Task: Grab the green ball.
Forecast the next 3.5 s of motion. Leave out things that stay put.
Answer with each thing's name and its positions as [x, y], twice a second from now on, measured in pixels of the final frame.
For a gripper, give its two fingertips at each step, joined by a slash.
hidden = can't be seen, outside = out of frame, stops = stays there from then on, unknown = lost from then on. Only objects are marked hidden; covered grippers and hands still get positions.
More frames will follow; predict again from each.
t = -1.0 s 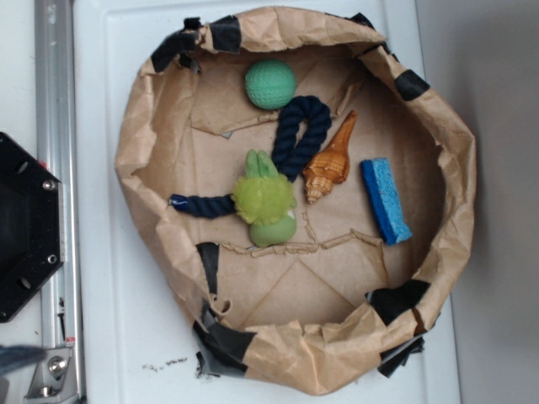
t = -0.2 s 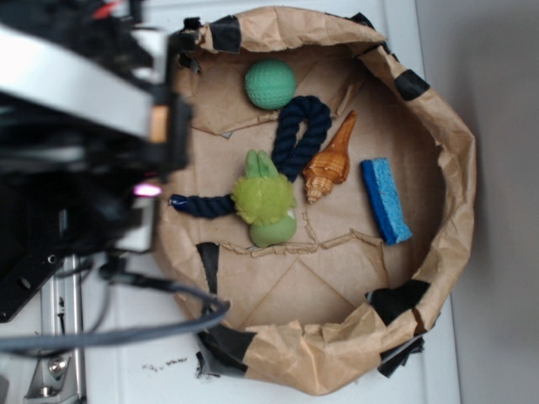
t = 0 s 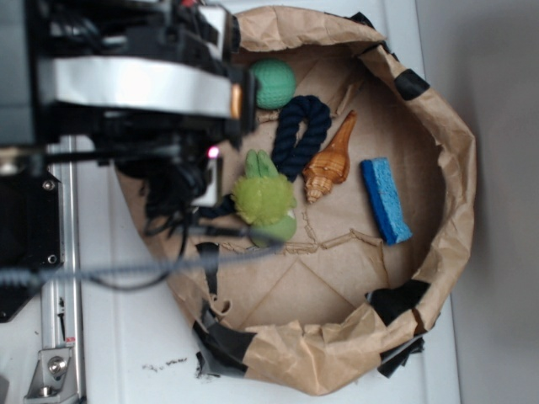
robot gripper: [214, 55]/[209, 167] [211, 50]/[220, 155] [271, 66]/[263, 160] [282, 64]/[256, 146] [288, 49]/[253, 119] [291, 39]/[251, 98] [295, 60]/[255, 111] [296, 67]/[264, 111]

